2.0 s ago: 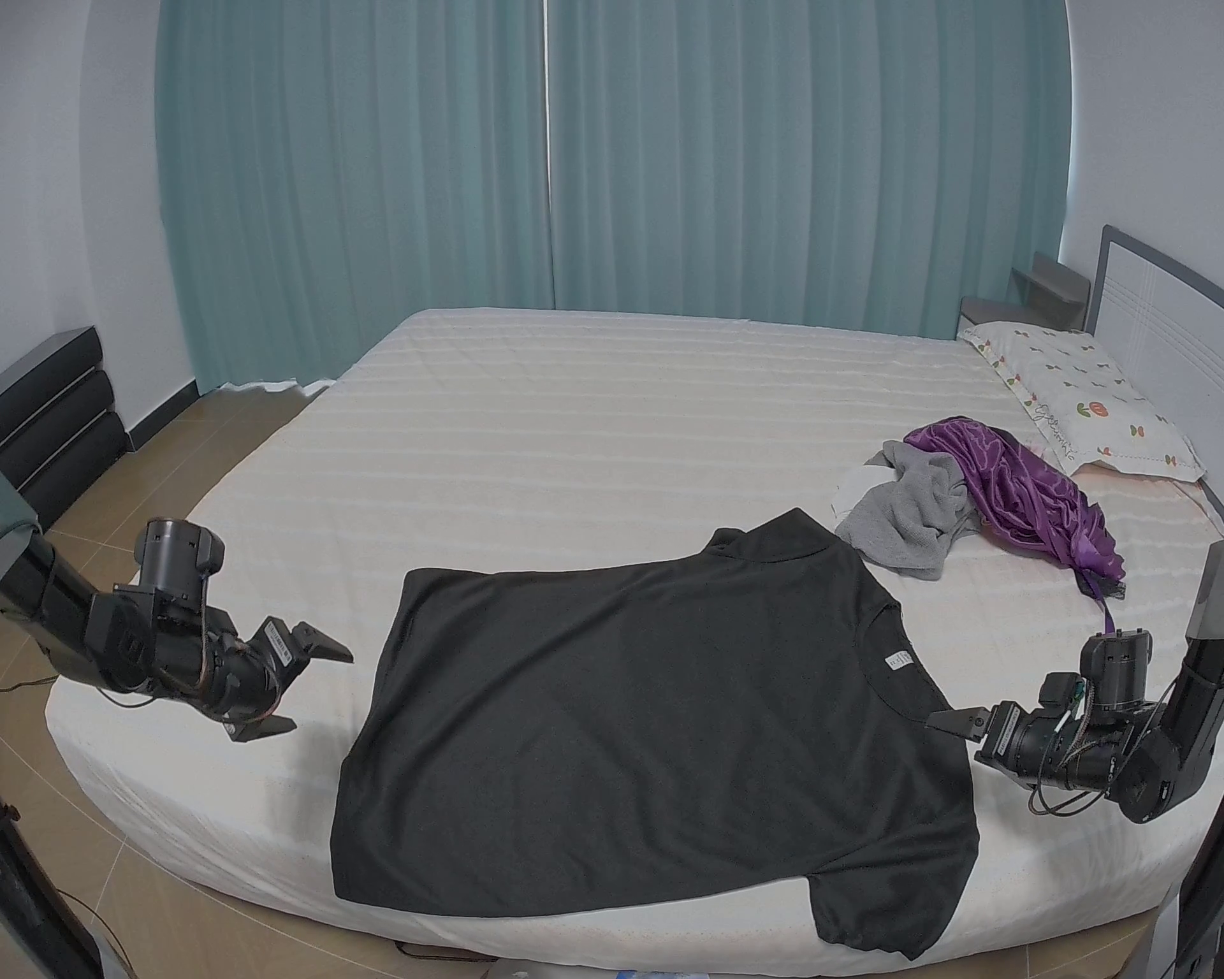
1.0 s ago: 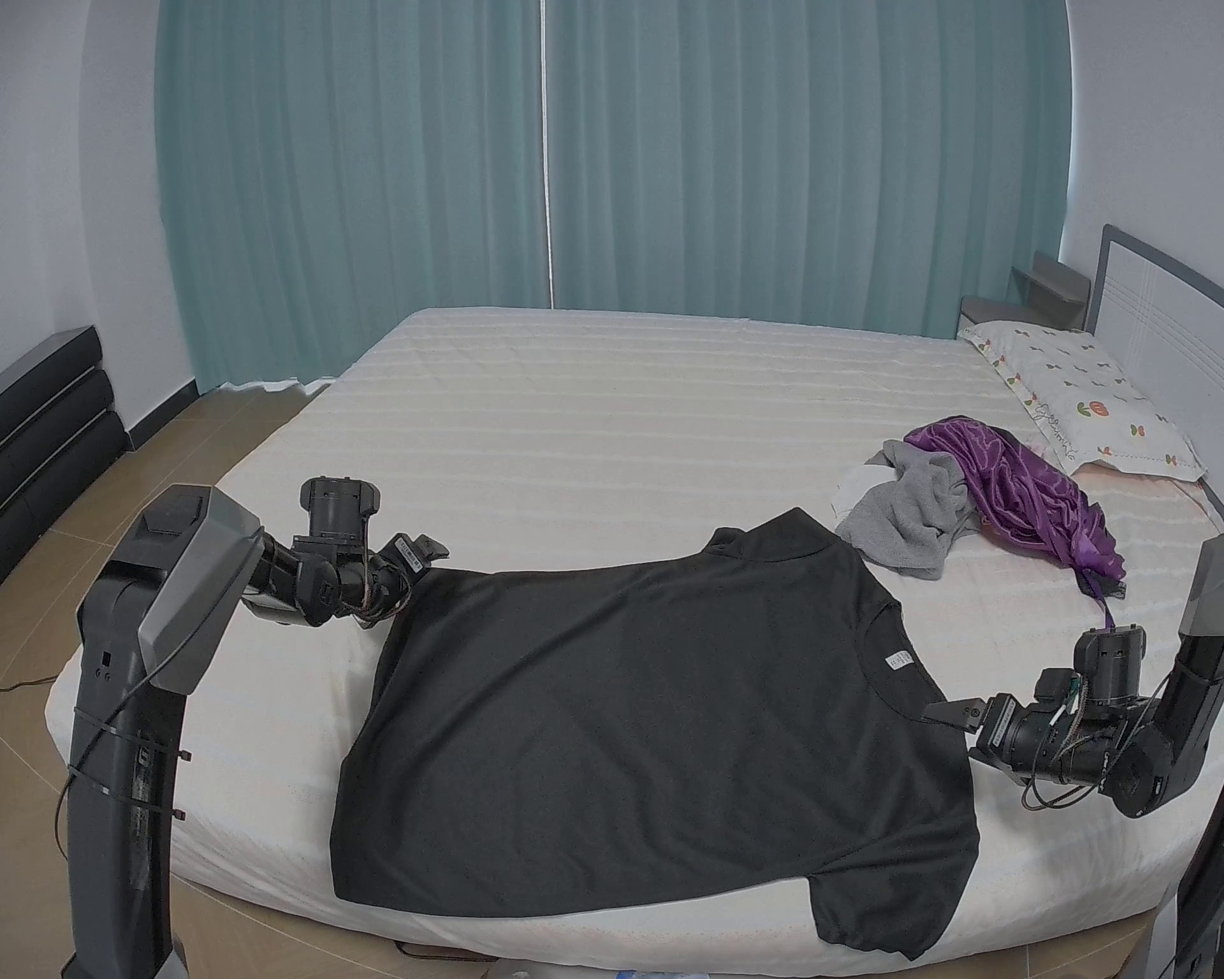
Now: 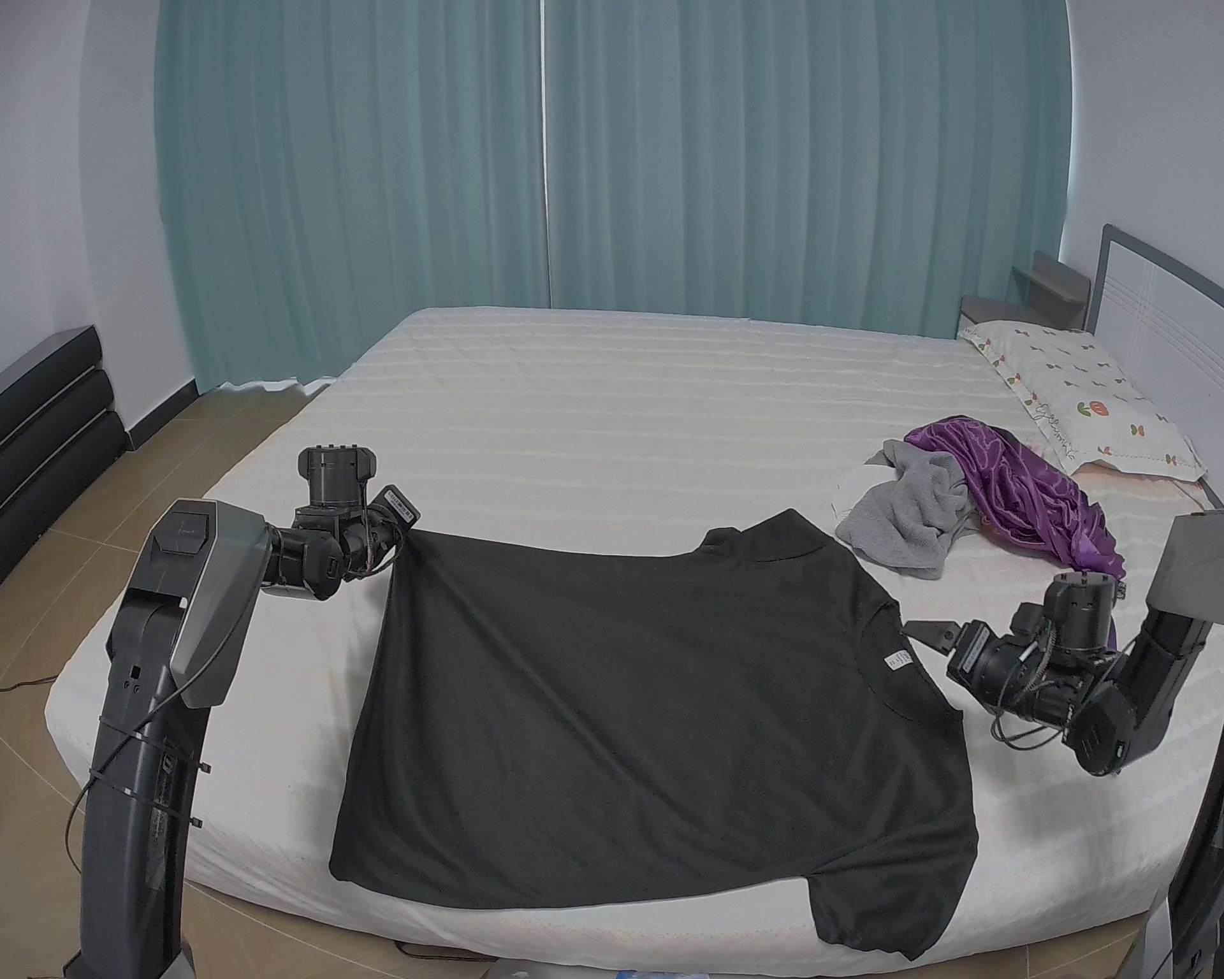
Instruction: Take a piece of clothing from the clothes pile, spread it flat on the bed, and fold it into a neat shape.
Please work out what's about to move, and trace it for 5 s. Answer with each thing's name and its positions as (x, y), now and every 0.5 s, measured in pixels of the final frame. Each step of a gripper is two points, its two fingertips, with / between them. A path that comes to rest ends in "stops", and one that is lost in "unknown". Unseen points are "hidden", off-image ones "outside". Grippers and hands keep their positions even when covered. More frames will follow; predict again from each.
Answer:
black t-shirt: (662, 728) (662, 728) (662, 728) (664, 712) (666, 696) stops
robot's left gripper: (395, 523)/(398, 519) (394, 522)/(397, 519) (391, 522)/(394, 519) (392, 524)/(395, 521) (390, 501)/(393, 498) (397, 502)/(399, 499) (409, 527)/(412, 524) (376, 550)/(425, 503) (337, 574)/(388, 522) (313, 674)/(367, 611) (328, 741)/(382, 678)
robot's right gripper: (906, 630)/(949, 673) (841, 538)/(891, 581) (828, 531)/(878, 569) (849, 554)/(852, 556) (888, 511)/(891, 514) (897, 508)/(899, 511) (879, 528)/(895, 541) (869, 527)/(916, 567) (884, 571)/(929, 614) (905, 652)/(949, 693) (912, 712)/(955, 751)

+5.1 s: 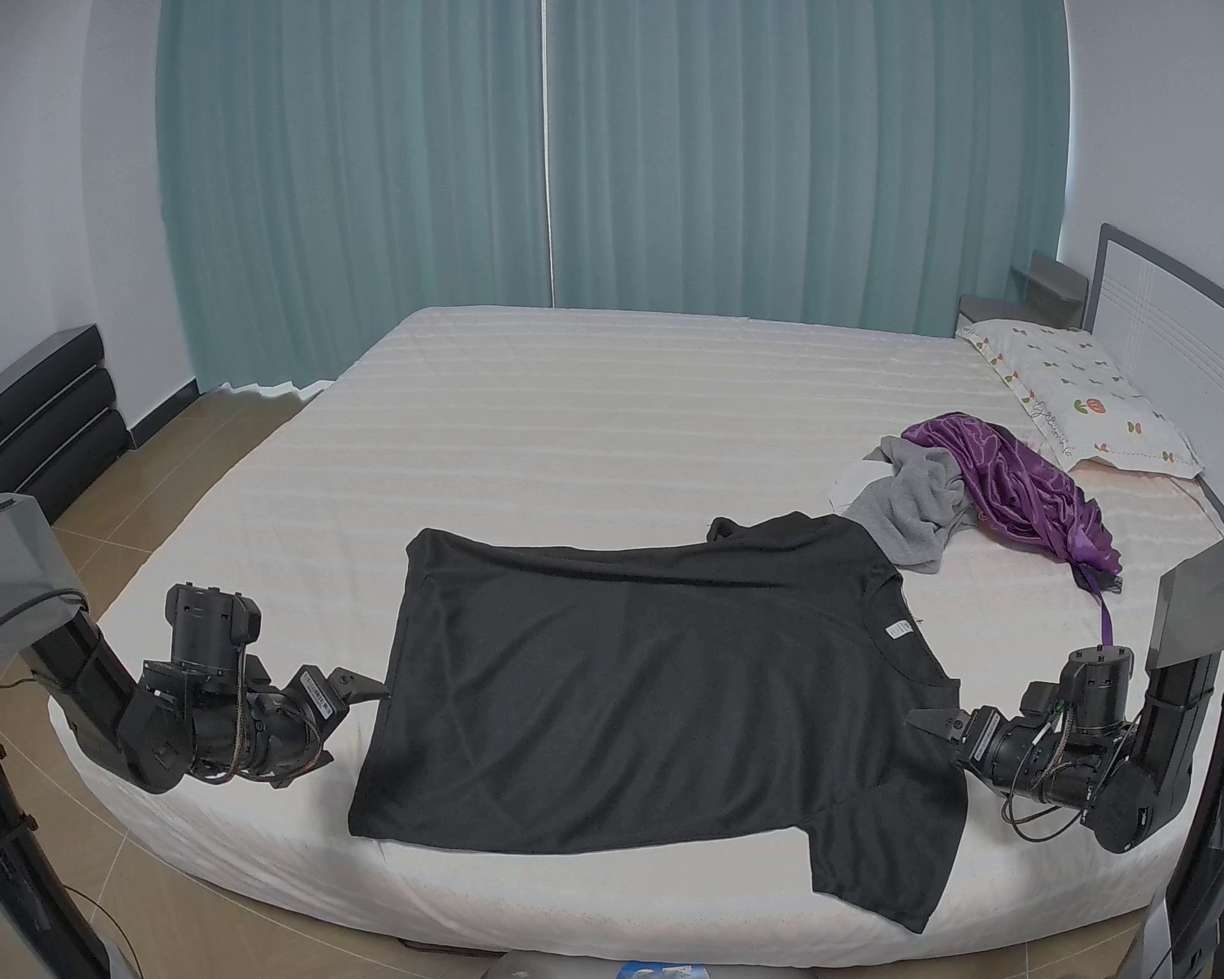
robot's left gripper: (330, 752)/(384, 691) (353, 798)/(414, 746) (364, 803)/(426, 753) (376, 791)/(379, 788) (363, 787)/(366, 784) stops
robot's right gripper: (911, 718)/(955, 756) (909, 727)/(953, 765) (909, 724)/(952, 762) (910, 729)/(953, 767) (908, 747)/(954, 783) (930, 733)/(974, 769) (925, 742)/(956, 766) (941, 731)/(944, 734) (924, 709)/(965, 744) (927, 754)/(972, 778) (921, 770)/(964, 794)

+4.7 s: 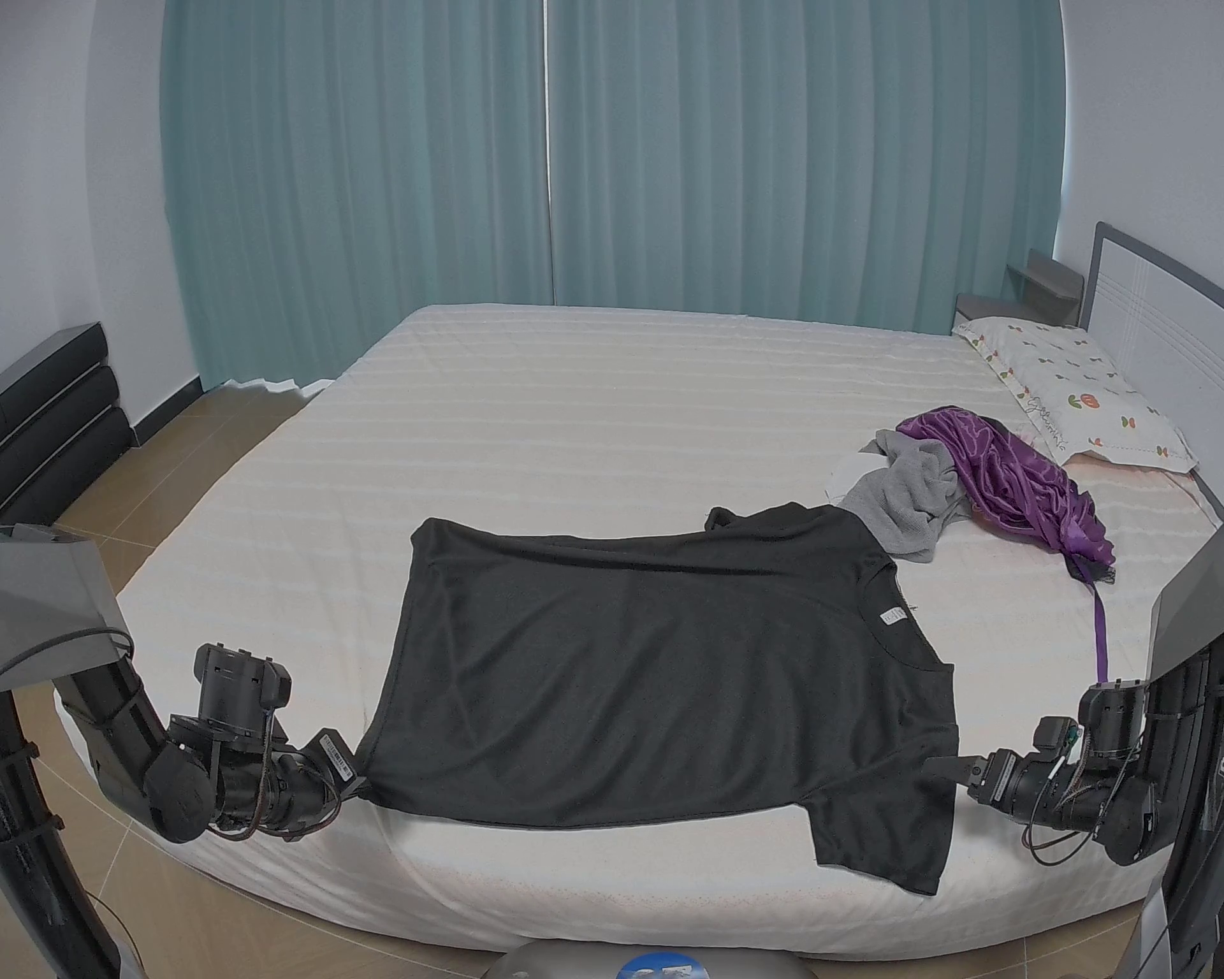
robot's left gripper: (362, 784)/(365, 781) (362, 784)/(366, 781) (363, 784)/(366, 781) (362, 783)/(365, 781) (360, 782)/(364, 779) (341, 764)/(345, 760) (338, 755)/(341, 752) (340, 758)/(343, 755) (340, 759)/(343, 756) (336, 754)/(340, 751) (322, 770)/(326, 767)
robot's right gripper: (928, 765)/(972, 790) (913, 773)/(956, 795) (905, 777)/(950, 798) (932, 790)/(935, 791) (947, 784)/(949, 785) (958, 772)/(960, 773) (941, 777)/(951, 783) (917, 773)/(948, 799) (922, 780)/(932, 788) (947, 772)/(948, 773) (956, 788)/(958, 790)

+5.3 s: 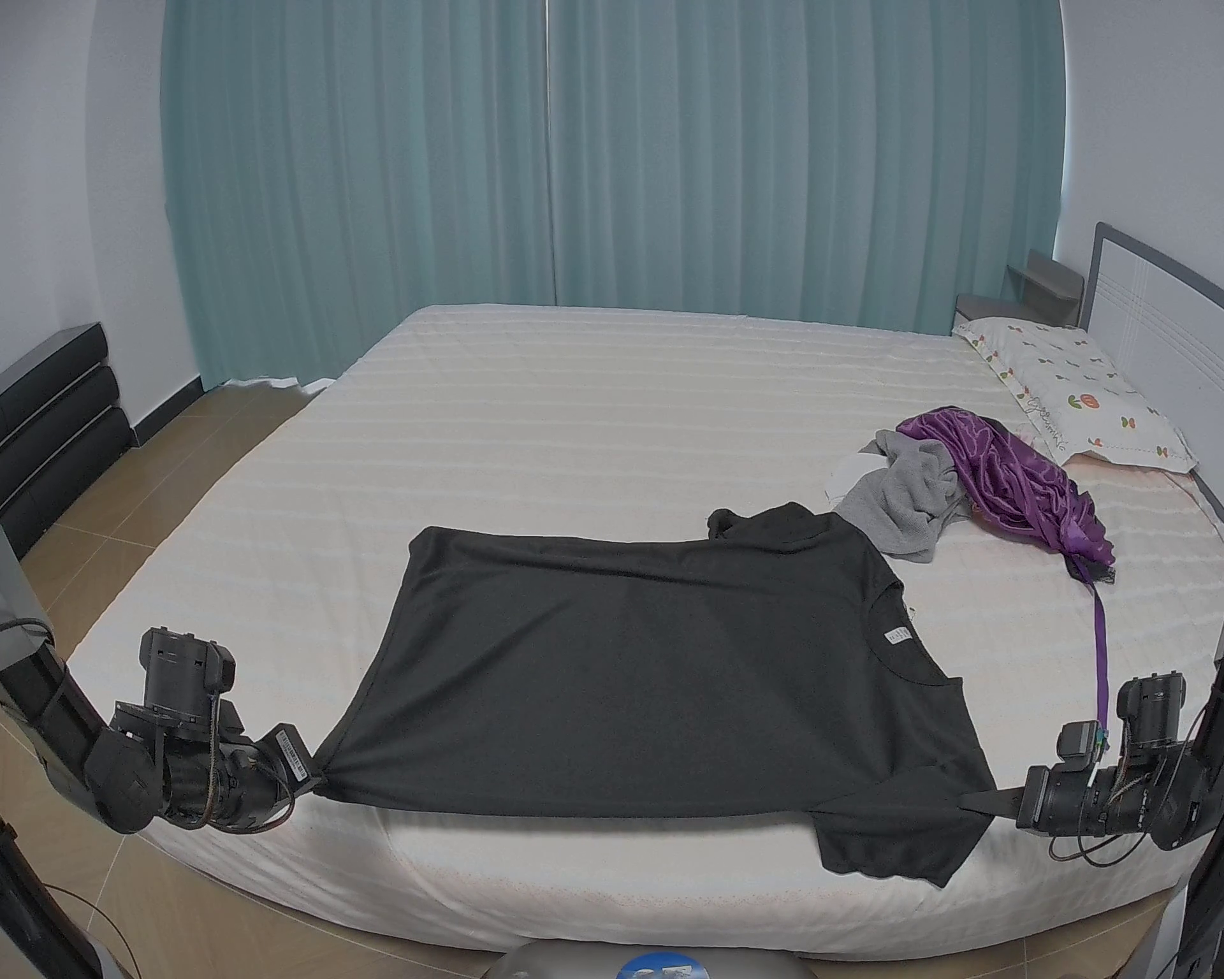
black t-shirt: (673, 686) (678, 713) (678, 732) (677, 742) (676, 722) (675, 700) (675, 700) (673, 697) stops
robot's left gripper: (317, 779)/(321, 776) (306, 831)/(310, 829) (300, 850)/(305, 849) (289, 871)/(294, 870) (294, 816)/(298, 815) (304, 728)/(308, 726) (305, 735)/(308, 732) (315, 699)/(319, 696) (334, 686)/(338, 683) (350, 693)/(353, 690) (364, 695)/(367, 692)
robot's right gripper: (962, 802)/(964, 803) (983, 825)/(985, 825) (989, 839)/(991, 839) (992, 854)/(994, 854) (997, 817)/(998, 817) (975, 758)/(976, 759) (987, 765)/(988, 766) (981, 731)/(982, 732) (955, 712)/(957, 714) (936, 711)/(938, 712) (916, 708)/(919, 709)

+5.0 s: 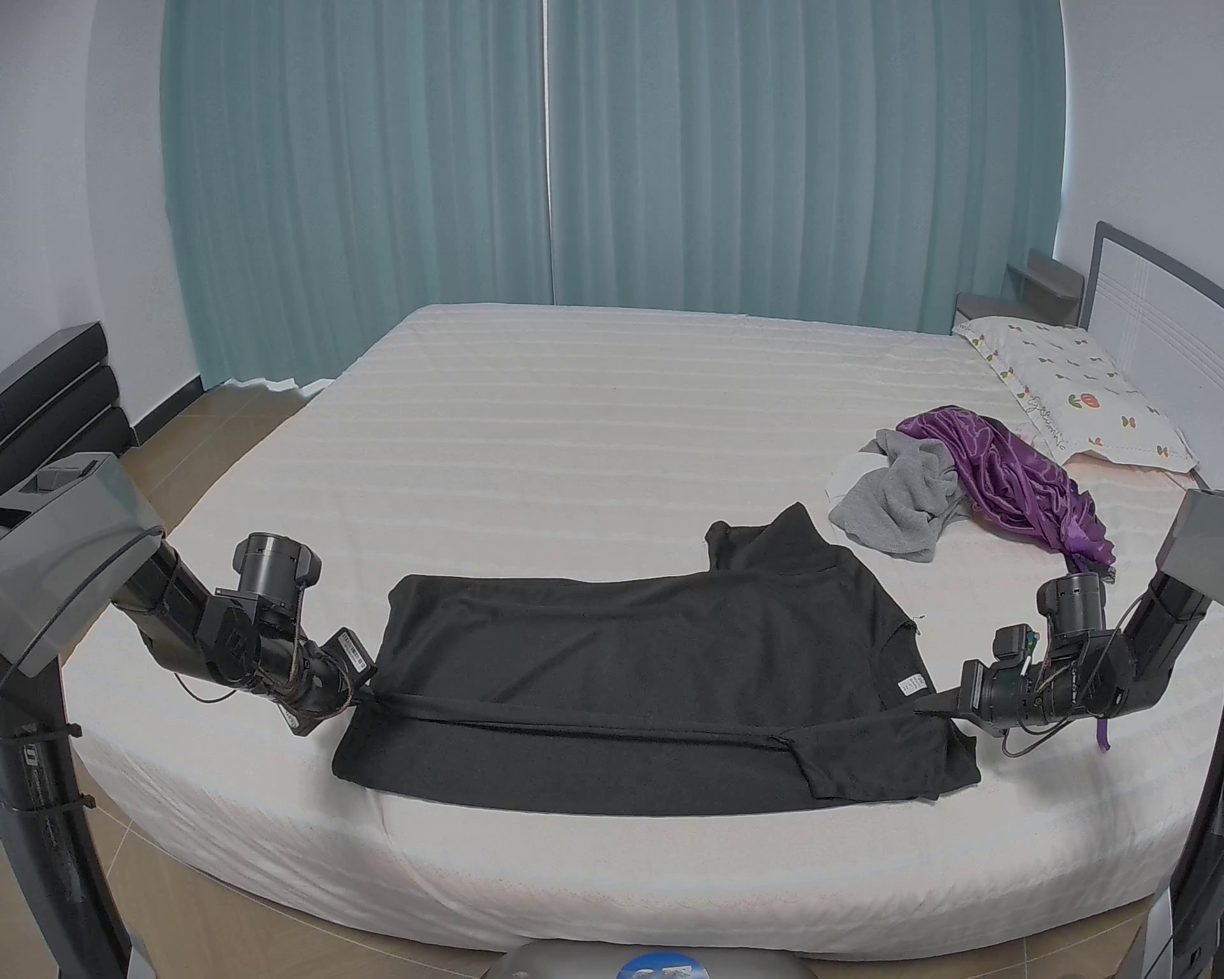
robot's left gripper: (364, 695)/(367, 692) (340, 716)/(394, 660) (322, 707)/(373, 637) (355, 720)/(409, 650) (370, 718)/(422, 646) (380, 700)/(426, 625) (371, 691)/(411, 614) (349, 679)/(382, 600) (407, 710)/(457, 633) (430, 702)/(483, 632) (404, 677)/(450, 606)
robot's right gripper: (916, 708)/(919, 709) (896, 686)/(936, 717) (916, 669)/(946, 715) (906, 676)/(936, 730) (901, 685)/(933, 739) (895, 690)/(928, 743) stops

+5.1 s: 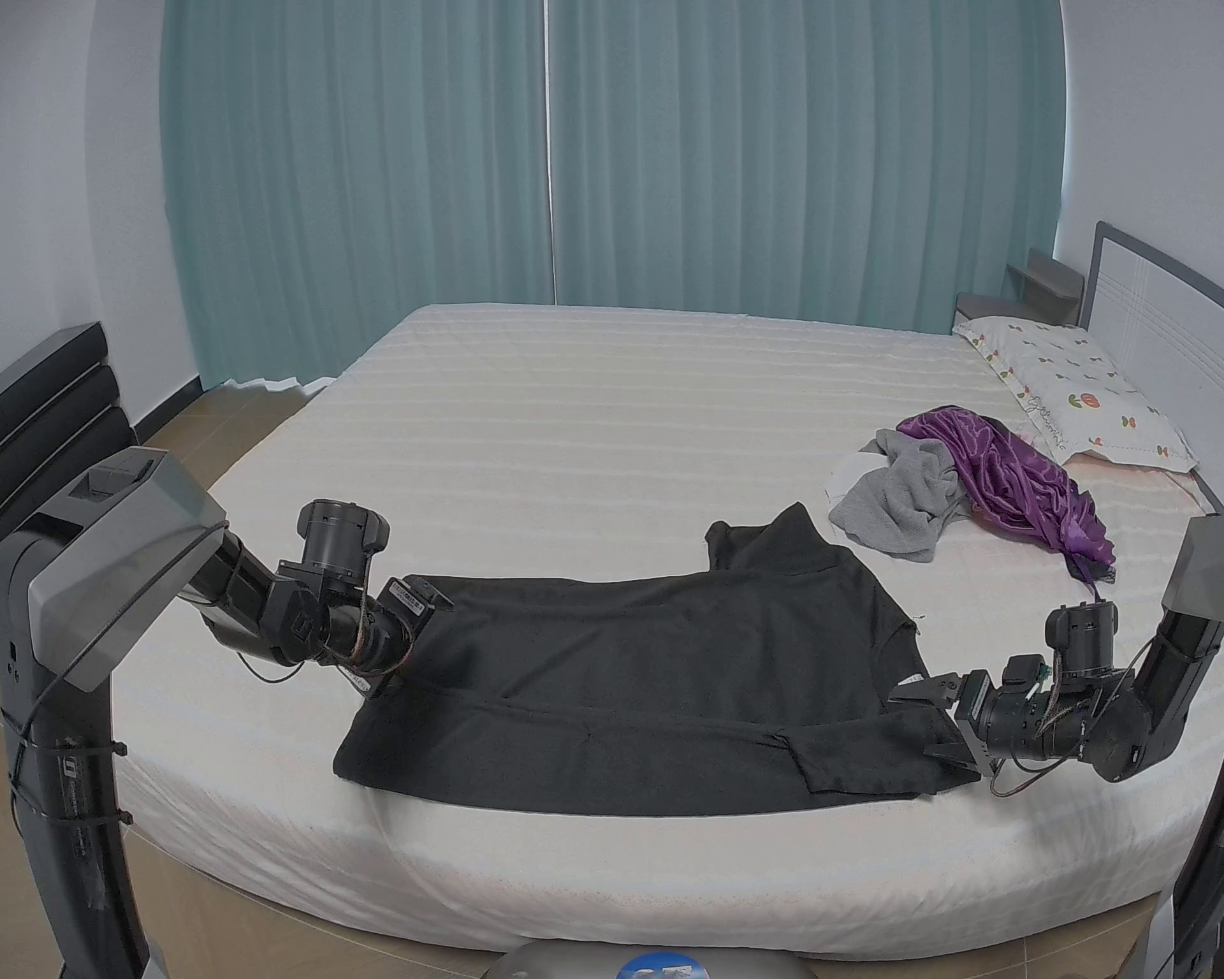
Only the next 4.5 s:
robot's left gripper: (398, 676)/(444, 606) (370, 680)/(435, 640) (375, 677)/(438, 642) (389, 677)/(407, 667) (368, 667)/(372, 665) (363, 666)/(367, 664) (363, 667)/(367, 665) (363, 671)/(367, 669) (357, 676)/(361, 673) (335, 701)/(339, 699)
robot's right gripper: (893, 697)/(927, 749) (892, 700)/(926, 752) (890, 704)/(925, 756) (890, 701)/(925, 753) (890, 669)/(924, 716) (867, 671)/(909, 705) (888, 677)/(932, 703) (898, 715)/(929, 727) (925, 718)/(928, 719) (960, 711)/(963, 712)

